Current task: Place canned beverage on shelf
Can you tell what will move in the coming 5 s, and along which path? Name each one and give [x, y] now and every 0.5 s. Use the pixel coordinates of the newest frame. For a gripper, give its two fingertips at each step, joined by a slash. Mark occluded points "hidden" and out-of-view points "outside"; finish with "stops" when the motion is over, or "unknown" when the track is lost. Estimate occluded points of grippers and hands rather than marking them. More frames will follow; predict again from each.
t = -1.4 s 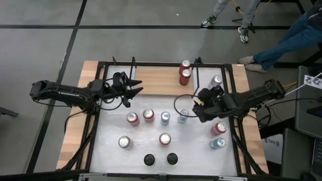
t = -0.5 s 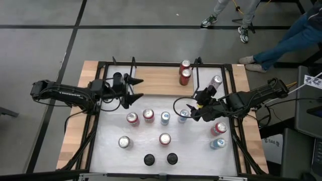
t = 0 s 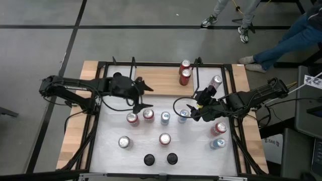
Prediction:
red soda can: [149, 116] [149, 116] [149, 116] [149, 116] [149, 115] [150, 114] [156, 105] [164, 84] [171, 70] stops
robot's left gripper: [154, 91]/[153, 106] [153, 104]/[151, 118] [150, 108]/[149, 121] [150, 109]/[149, 122] [150, 110]/[149, 121] [150, 109]/[151, 118] [154, 100]/[157, 108] [159, 76]/[163, 84] [170, 62]/[173, 70] [169, 63]/[173, 69] [168, 64]/[171, 71]

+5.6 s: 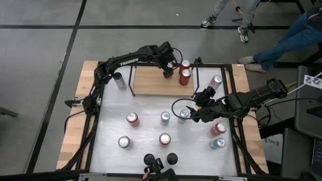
robot's left gripper: [167, 64]/[171, 72] [168, 64]/[172, 72] [166, 59]/[170, 68] [156, 64]/[159, 73] [160, 68]/[162, 73] [167, 67]/[168, 71] [169, 65]/[170, 69] [159, 68]/[160, 72] [146, 79]/[148, 83] [135, 95]/[138, 103] [129, 105]/[134, 117]

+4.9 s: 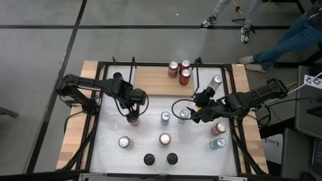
red soda can: [133, 119] [133, 119] [133, 119] [136, 118] [139, 115] [144, 110] [153, 98] [160, 89] [162, 86] [162, 84] [162, 83]
robot's left gripper: [129, 105]/[134, 116] [129, 110]/[132, 123] [131, 111]/[134, 123] [131, 112]/[134, 123] [132, 113]/[135, 121] [140, 105]/[143, 113] [146, 91]/[149, 99] [157, 81]/[159, 89] [157, 78]/[159, 85] stops

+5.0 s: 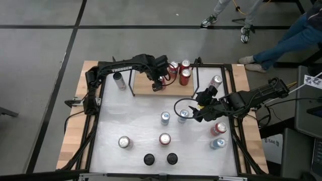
robot's left gripper: [158, 77]/[160, 85] [158, 77]/[161, 85] [160, 76]/[163, 84] [160, 75]/[163, 85] [157, 70]/[160, 81] [152, 73]/[155, 83] [154, 74]/[157, 82] [156, 73]/[158, 78] [158, 76]/[159, 81] stops

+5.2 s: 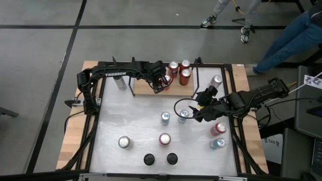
red soda can: [167, 82] [169, 81] [169, 81] [170, 80] [171, 80] [172, 79] stops
robot's left gripper: [158, 78]/[160, 82] [162, 76]/[164, 80] [157, 77]/[159, 82] [161, 78]/[163, 83] [166, 77]/[168, 82] [166, 78]/[168, 82] [162, 77]/[164, 81] [149, 67]/[151, 72] [130, 67]/[131, 72] [125, 75]/[127, 80] [130, 81]/[131, 85]
robot's right gripper: [189, 106]/[196, 94] [189, 106]/[196, 94] [189, 106]/[196, 94] [189, 106]/[196, 94] [189, 106]/[197, 94] [189, 106]/[197, 94] [189, 106]/[197, 94] [192, 93]/[201, 83] [194, 84]/[204, 76] [201, 82]/[212, 75] [211, 80]/[222, 74]

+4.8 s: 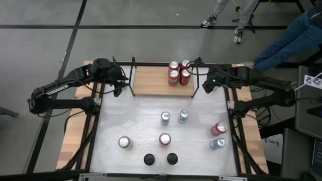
silver soda can: [215, 83] [215, 83] [215, 83] [215, 83] [214, 83] [213, 83] [214, 83] [214, 83] [214, 82] [215, 76] [214, 67]
robot's right gripper: [206, 81]/[217, 74] [215, 77]/[227, 71] [215, 74]/[226, 69] [212, 77]/[223, 73] [209, 83]/[219, 80] [208, 82]/[218, 79] [208, 81]/[219, 80] [210, 82]/[218, 81] [210, 82]/[218, 81] [212, 76]/[221, 74] [213, 65]/[221, 63]

